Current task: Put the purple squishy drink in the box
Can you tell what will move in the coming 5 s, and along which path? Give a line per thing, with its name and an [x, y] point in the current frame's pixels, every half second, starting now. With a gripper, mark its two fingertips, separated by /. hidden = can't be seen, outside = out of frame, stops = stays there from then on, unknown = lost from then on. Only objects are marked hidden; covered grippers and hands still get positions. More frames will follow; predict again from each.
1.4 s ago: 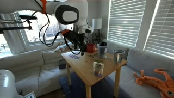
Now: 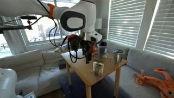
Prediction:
purple squishy drink pouch: [98, 69] [98, 69] [98, 69] [98, 68] [95, 62] [92, 57] [92, 53] [92, 48] [92, 31] [91, 31] [87, 37]
gripper: [88, 63]/[85, 56] [90, 63]/[88, 55] [92, 67]/[92, 59] [97, 68]/[98, 62] [98, 66]/[99, 64] [95, 57]/[94, 56] [90, 50]/[90, 49] [92, 45]/[91, 44] [92, 27]/[90, 27] [91, 28]/[90, 28] [87, 33]/[86, 33]

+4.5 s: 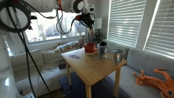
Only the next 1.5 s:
purple squishy drink pouch: [91, 31] [87, 37] [87, 42] [89, 45]
gripper: [91, 28]/[90, 28] [87, 33]/[86, 32] [88, 38]/[87, 38] [89, 39]/[86, 38]

